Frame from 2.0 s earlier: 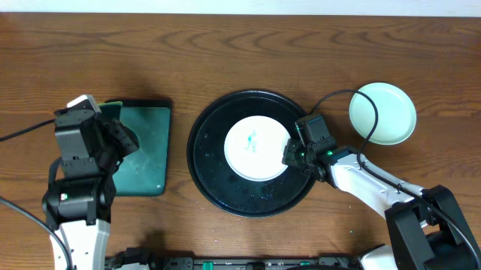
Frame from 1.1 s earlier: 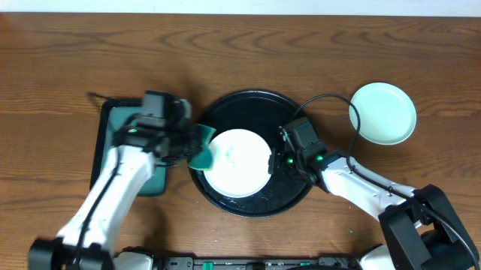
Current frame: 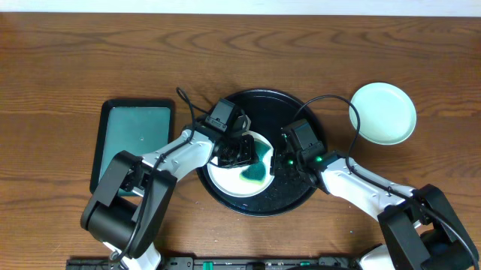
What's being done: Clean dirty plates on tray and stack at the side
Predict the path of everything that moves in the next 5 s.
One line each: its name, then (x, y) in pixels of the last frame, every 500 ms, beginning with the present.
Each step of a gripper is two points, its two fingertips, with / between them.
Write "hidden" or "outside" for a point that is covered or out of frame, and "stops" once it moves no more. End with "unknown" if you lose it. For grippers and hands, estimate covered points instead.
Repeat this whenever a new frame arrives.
white plate: (240, 164) (231, 161) (209, 161) (206, 162) (221, 161) (231, 163) (232, 164) (231, 163) (229, 162) stops
green and yellow sponge: (256, 161) (229, 151) (206, 154) (204, 155) (221, 153) (233, 156) (234, 157) (226, 158) (213, 159) (205, 141) (157, 141)
round black tray: (261, 152) (255, 151) (231, 148) (223, 148) (232, 148) (241, 149) stops
rectangular black tub of teal water: (132, 147) (132, 147) (124, 148) (116, 149) stops
robot's left gripper: (255, 160)/(257, 159) (219, 148)/(220, 148) (183, 155)/(185, 154) (200, 151)/(202, 151) (224, 148)/(226, 148) (235, 153)/(237, 153) (236, 153)/(238, 153) (224, 158)/(226, 158) (203, 155)/(205, 155) (197, 134)/(198, 134) (141, 136)/(143, 135)
robot's right gripper: (272, 163)/(272, 163) (265, 163)/(265, 163) (265, 164)/(265, 164) (265, 164)/(265, 164) (265, 163)/(265, 163) (254, 152)/(272, 154) (258, 161)/(263, 163) stops

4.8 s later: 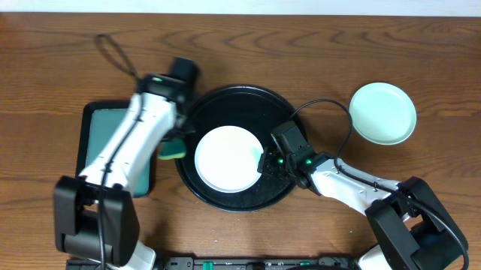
white plate: (229, 159) (229, 159) (229, 159) (231, 163) (245, 165) (247, 143) (249, 116) (296, 113) (313, 113) (279, 123) (272, 126)
green and yellow sponge: (174, 140) (133, 142) (127, 150) stops
robot's left gripper: (162, 134)/(164, 134) (119, 135)/(121, 134) (122, 148)/(134, 140) (127, 138)/(156, 123) (147, 143)/(178, 132) stops
robot's right gripper: (260, 164)/(260, 164) (260, 164)/(260, 164) (260, 164)/(260, 164) (261, 165)/(261, 165) (278, 171)/(278, 171) (277, 137)/(277, 137) (274, 120)/(274, 120) (325, 129)/(325, 129) (345, 120)/(345, 120) (313, 119)/(313, 119) (295, 114)/(295, 114)

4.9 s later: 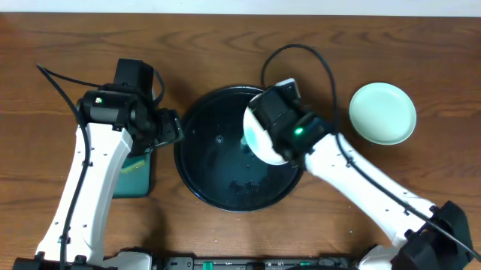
white plate: (272, 127) (272, 122) (272, 117) (272, 112) (258, 118) (246, 128) (286, 109) (348, 86) (380, 100) (385, 113) (384, 113)
robot's left gripper: (147, 145)/(178, 133) (147, 145)/(178, 133) (147, 145)/(178, 133) (147, 145)/(178, 134) (122, 149)/(153, 134) (92, 163)/(118, 140) stops
robot's right gripper: (299, 116)/(299, 116) (282, 107)/(282, 107) (284, 106)/(284, 106) (283, 106)/(283, 106) (272, 117)/(272, 117) (272, 121)/(272, 121) (293, 106)/(293, 106) (383, 105)/(383, 105) (407, 138)/(407, 138) (406, 130)/(411, 141) (387, 109)/(391, 114)

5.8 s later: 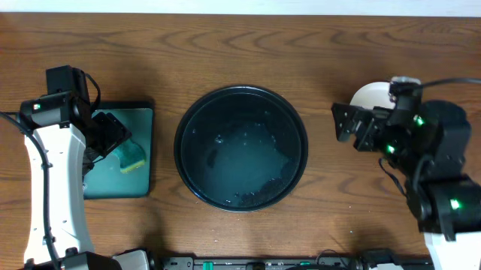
robot's left gripper: (93, 163)/(120, 140) (93, 163)/(120, 140) (93, 163)/(120, 140) (93, 163)/(120, 140) (93, 163)/(120, 140) (93, 163)/(120, 140) (93, 163)/(120, 140) (93, 163)/(120, 140) (93, 163)/(120, 140) (82, 106)/(113, 85) (62, 89)/(102, 75)
robot's right gripper: (335, 106)/(372, 111) (338, 111)/(376, 116) (341, 125)/(385, 117) (344, 154)/(389, 144) (340, 151)/(382, 143) (338, 156)/(377, 151) stops

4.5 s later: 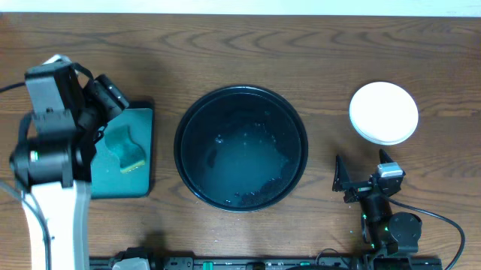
robot's left gripper: (82, 106)/(113, 85) (62, 89)/(102, 75) (92, 129)/(127, 122) (112, 137)/(145, 134) (114, 142)/(146, 140) (123, 146)/(154, 143) (129, 155)/(159, 151) stops

